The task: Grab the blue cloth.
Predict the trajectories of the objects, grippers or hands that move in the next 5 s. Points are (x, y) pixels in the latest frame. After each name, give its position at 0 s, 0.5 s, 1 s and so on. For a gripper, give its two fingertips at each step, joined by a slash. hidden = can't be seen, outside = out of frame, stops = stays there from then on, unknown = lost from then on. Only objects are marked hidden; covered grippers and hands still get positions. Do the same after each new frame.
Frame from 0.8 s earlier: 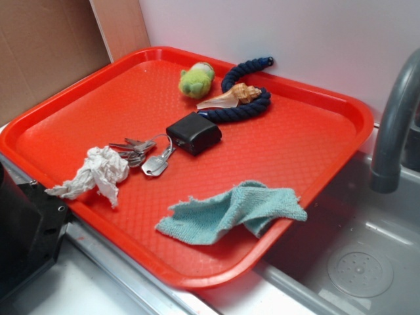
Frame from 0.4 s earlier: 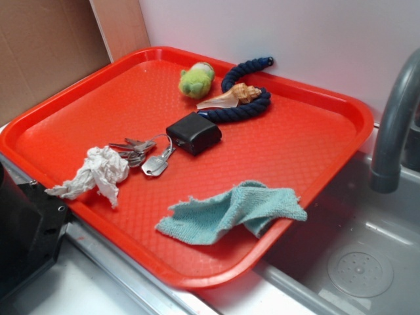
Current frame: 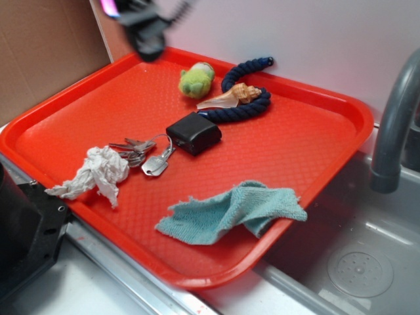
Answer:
light blue cloth: (231, 212) (231, 212) (231, 212) (231, 212) (231, 214) (233, 211) (235, 209) (237, 207) (252, 201) (259, 199) (226, 189)
robot's right gripper: (145, 24)/(170, 55) (262, 116)/(255, 167) (264, 115)/(255, 167) (266, 159)/(252, 210) (251, 207)/(234, 261) (254, 205)/(236, 257) (215, 151)/(200, 205) (245, 176)/(231, 224) (296, 179)/(283, 221) (291, 193)/(284, 217) (265, 214)/(263, 228)

